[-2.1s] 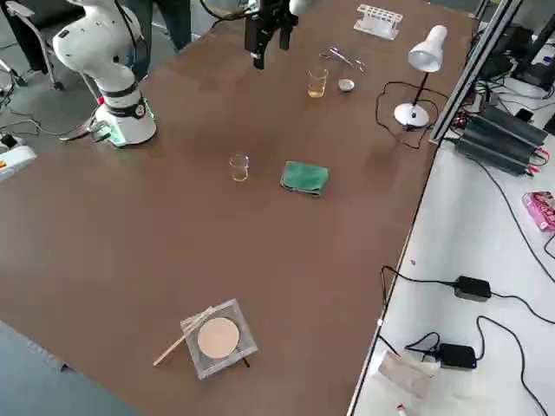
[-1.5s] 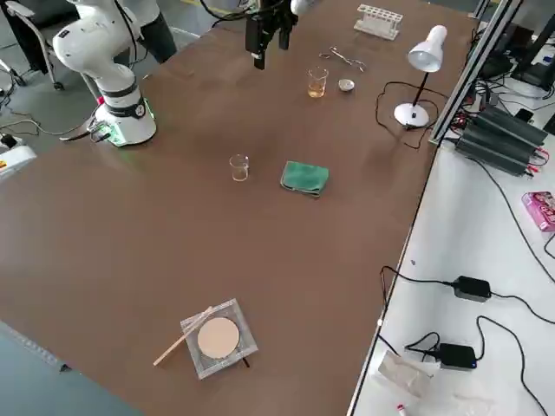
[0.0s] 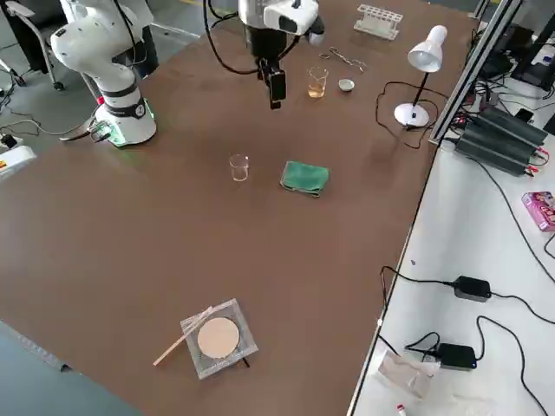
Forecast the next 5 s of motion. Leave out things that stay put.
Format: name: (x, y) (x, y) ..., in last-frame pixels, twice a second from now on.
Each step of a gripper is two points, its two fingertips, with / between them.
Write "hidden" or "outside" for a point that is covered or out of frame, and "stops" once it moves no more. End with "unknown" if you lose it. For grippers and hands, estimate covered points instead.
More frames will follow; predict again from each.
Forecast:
robot's left gripper: outside outside outside outside outside/(397, 0) outside/(392, 3) (374, 3)/(387, 8) (375, 4)/(386, 7) stops
robot's right gripper: (276, 108)/(263, 82) (274, 141)/(250, 119) (269, 174)/(242, 159) (265, 185)/(238, 175) (255, 195)/(230, 186) (250, 197)/(227, 186) (250, 189)/(226, 178) (249, 185)/(226, 173) (246, 180)/(223, 168) (247, 176)/(224, 165) (249, 174)/(226, 164)

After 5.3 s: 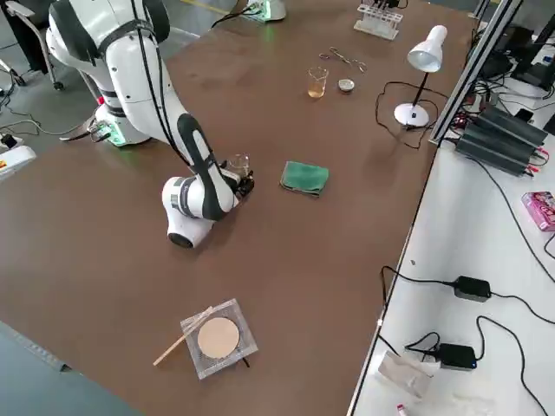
clear glass beaker: (239, 167) (239, 167) (239, 167) (239, 167) (240, 167) (241, 167) (241, 167) (242, 168) (243, 168) (249, 161) (258, 153)
robot's left gripper: (380, 4)/(384, 6) (380, 4)/(384, 5) (381, 1)/(385, 2) outside outside outside outside outside outside outside outside
robot's right gripper: (251, 173)/(228, 164) (252, 174)/(229, 166) (255, 173)/(231, 164) (257, 172)/(234, 164) (257, 173)/(234, 165) (256, 172)/(235, 165) (254, 170)/(238, 165) (253, 170)/(240, 165) (252, 169)/(243, 165) (257, 164)/(247, 161) (268, 152)/(258, 149)

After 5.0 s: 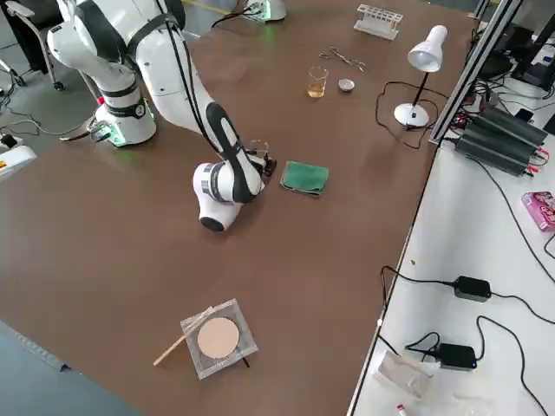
clear glass beaker: (258, 153) (271, 131) (284, 112) (290, 107) (296, 101) (300, 97) (303, 94) stops
thin clear tube: hidden hidden hidden hidden hidden (363, 37) (355, 39) (347, 45) (339, 50) (335, 54) (332, 58)
robot's left gripper: outside outside outside outside/(381, 2) (372, 18)/(376, 20) (362, 31)/(366, 33) (352, 33)/(356, 36) (343, 41)/(347, 43) (335, 46)/(339, 49) (332, 51)/(336, 54) (331, 54)/(335, 56)
robot's right gripper: (268, 152)/(258, 149) (280, 131)/(270, 127) (293, 112)/(284, 107) (304, 101)/(296, 96) (306, 100)/(298, 95) (310, 99)/(302, 94) stops

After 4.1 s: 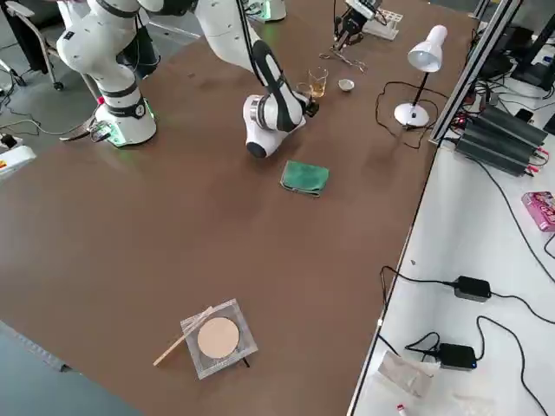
thin clear tube: (337, 51) (334, 55) (331, 59) (328, 62) stops
robot's left gripper: (335, 47)/(338, 50) (332, 52)/(336, 55) (331, 54)/(335, 57) (329, 58)/(333, 61) stops

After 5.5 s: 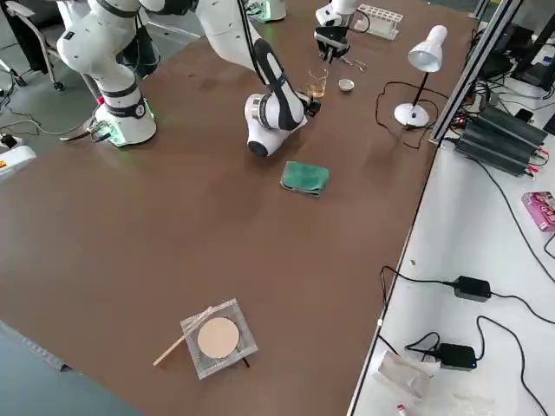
clear glass beaker: (305, 94) (305, 94) (305, 94) (305, 94) (305, 94) (307, 93) (309, 90) (320, 74) (321, 61) (319, 54) (315, 50)
thin clear tube: (325, 63) (325, 63) (325, 63) (324, 62) (339, 51) (362, 33) (393, 11) hidden hidden hidden hidden
robot's left gripper: (326, 60)/(330, 61) (324, 59)/(328, 61) (325, 59)/(329, 61) (325, 58)/(330, 60) (332, 53)/(337, 55) (365, 33)/(370, 35) (390, 6)/(394, 9) outside outside outside outside
robot's right gripper: (313, 96)/(304, 93) (313, 96)/(304, 93) (313, 96)/(305, 93) (313, 97)/(305, 93) (313, 97)/(305, 93) (313, 97)/(305, 93) (316, 91)/(307, 87) (328, 73)/(321, 68) (328, 62)/(321, 56) (326, 54)/(320, 47) (320, 51)/(315, 44)

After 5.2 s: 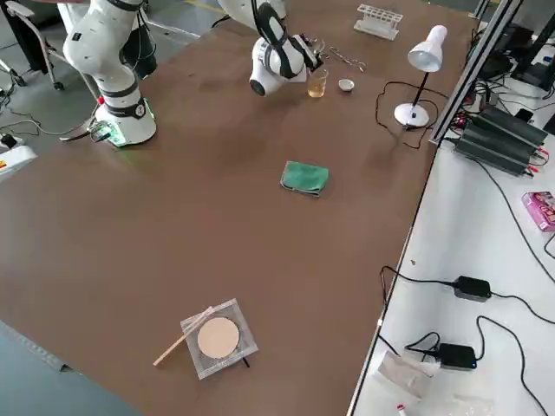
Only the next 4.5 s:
robot's left gripper: outside outside outside outside outside outside outside outside/(385, 0) stops

